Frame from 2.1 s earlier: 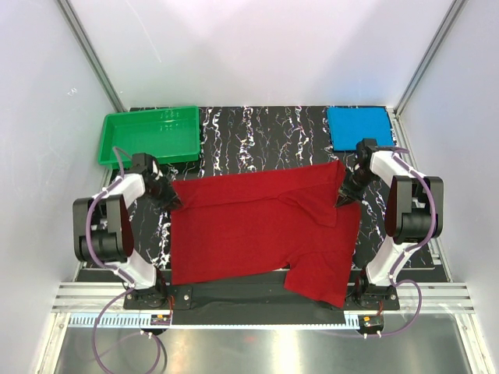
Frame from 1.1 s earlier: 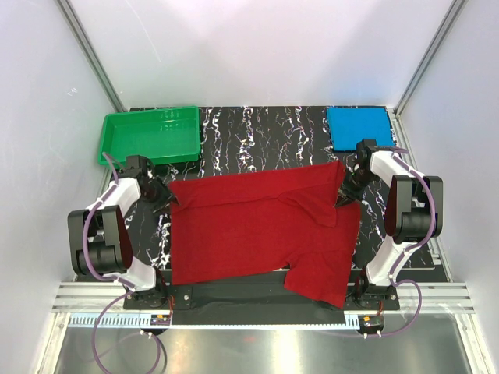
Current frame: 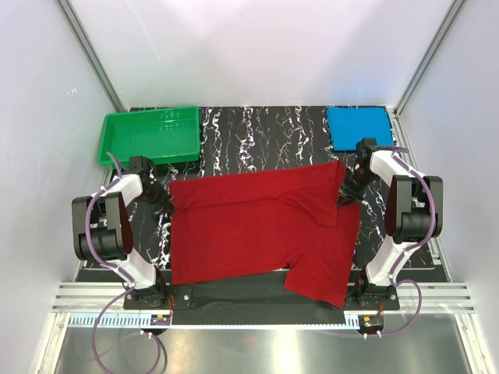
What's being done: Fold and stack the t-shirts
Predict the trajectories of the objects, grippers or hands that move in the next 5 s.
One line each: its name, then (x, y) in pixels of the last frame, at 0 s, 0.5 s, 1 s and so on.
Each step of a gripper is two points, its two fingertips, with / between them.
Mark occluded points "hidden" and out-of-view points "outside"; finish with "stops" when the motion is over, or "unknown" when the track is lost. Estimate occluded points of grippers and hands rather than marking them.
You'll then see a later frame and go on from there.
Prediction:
left gripper: (163, 215)/(174, 209) (163, 215)/(173, 209) (161, 215)/(172, 209) (158, 210)/(173, 200) (165, 194)/(181, 185) (171, 195)/(186, 187) (171, 194)/(186, 185) stops
right gripper: (337, 205)/(341, 206) (342, 203)/(346, 205) (346, 200)/(350, 203) (346, 191)/(353, 196) (342, 165)/(353, 173) (338, 162)/(346, 168) (342, 160)/(347, 164) (344, 155)/(351, 160) (339, 157)/(347, 163) stops

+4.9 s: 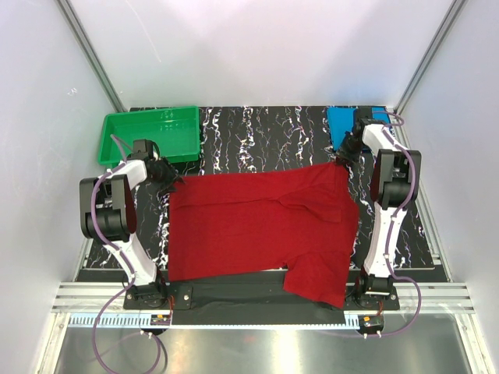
left gripper: (169, 192)/(185, 182) (169, 192)/(185, 182) (173, 184)/(191, 175) (208, 192)/(226, 189) (204, 208)/(223, 204) (197, 219)/(217, 215) (196, 220)/(217, 215) (197, 220)/(217, 216) (200, 222)/(220, 217) (233, 217)/(251, 216) (264, 210)/(281, 209)
right gripper: (336, 160)/(343, 165) (341, 156)/(347, 160) (316, 184)/(330, 185) (306, 216)/(321, 216) (305, 211)/(319, 213) (301, 201)/(315, 204) (299, 200)/(313, 203) (293, 205)/(303, 207) (291, 215)/(300, 216) (314, 207)/(325, 212) (326, 210)/(336, 216)

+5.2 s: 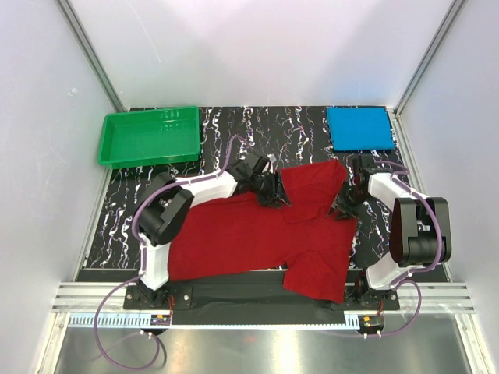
left gripper: (274, 206)/(291, 205) (280, 209)/(295, 207) (282, 210)/(296, 207) (283, 211)/(296, 209) (284, 211)/(297, 209) (282, 211)/(296, 209) (280, 211)/(294, 209) (279, 214)/(292, 212) (279, 220)/(290, 218) (283, 220)/(291, 219) (284, 220)/(290, 219)
right gripper: (328, 213)/(337, 219) (328, 214)/(335, 219) (327, 214)/(334, 219) (329, 214)/(334, 218) (330, 215)/(334, 217) (333, 216)/(337, 218) stops

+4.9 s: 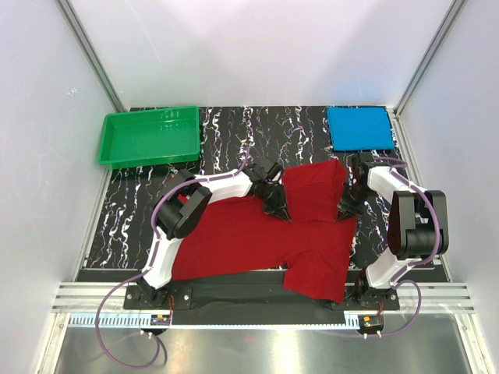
red t-shirt: (267, 224) (267, 224) (267, 224) (265, 222) (262, 219) (260, 216) (257, 205) stops
left gripper: (285, 221)/(291, 220) (280, 217)/(289, 216) (274, 214)/(288, 213) (251, 205)/(266, 203) (216, 198)/(233, 195) (181, 190)/(199, 187) (172, 185)/(190, 180) (166, 185)/(188, 176) (165, 247)/(184, 234) (166, 260)/(180, 245) (168, 260)/(180, 247)
right gripper: (336, 219)/(341, 221) (334, 214)/(343, 218) (332, 209)/(346, 216) (326, 186)/(341, 194) (315, 171)/(329, 178) (304, 156)/(317, 161) (296, 142)/(309, 146) (310, 145)/(327, 152) (299, 207)/(324, 218) (300, 213)/(314, 220) (302, 209)/(314, 215)

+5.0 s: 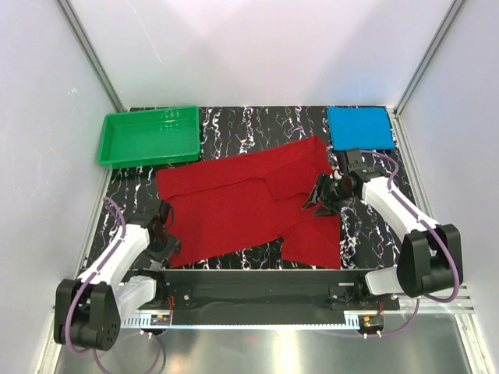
red t-shirt: (257, 204) (257, 204) (257, 204) (257, 204) (257, 204) (255, 202) (253, 195) (253, 188) (253, 185) stops
left gripper: (168, 260)/(180, 247) (169, 260)/(179, 247) (171, 254)/(180, 239) (173, 248)/(182, 235) (173, 247)/(181, 236) (171, 246)/(178, 235) (171, 236)/(178, 225) (166, 226)/(173, 213) (164, 218)/(172, 206) (163, 212)/(172, 201) (163, 207)/(172, 195)
right gripper: (302, 209)/(314, 215) (320, 213)/(330, 221) (329, 225)/(341, 234) (334, 232)/(342, 237) (337, 231)/(341, 235) (336, 208)/(340, 212) (332, 185)/(337, 188) (328, 171)/(333, 174) (325, 164)/(330, 167) (324, 161)/(328, 164) (322, 158)/(327, 160)

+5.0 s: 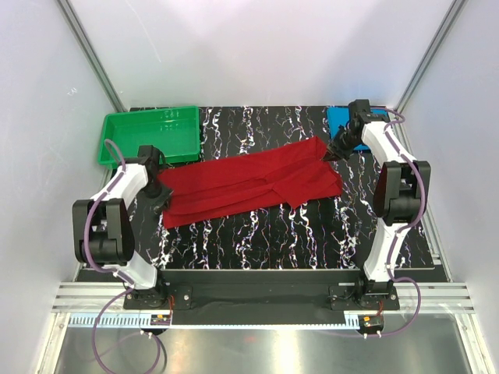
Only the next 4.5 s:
left gripper: (163, 207)/(172, 196) (162, 206)/(172, 194) (159, 203)/(171, 191) (156, 200)/(173, 190) (172, 218)/(190, 209) (173, 216)/(186, 210) (171, 210)/(182, 205) (163, 200)/(176, 193) (169, 206)/(184, 199) (192, 200)/(209, 196)
right gripper: (322, 158)/(327, 161) (321, 157)/(326, 160) (321, 153)/(328, 156) (307, 154)/(320, 159) (258, 193)/(273, 192) (266, 193)/(279, 191) (265, 188)/(277, 185) (261, 170)/(272, 169) (296, 171)/(312, 176) (312, 171)/(325, 176)

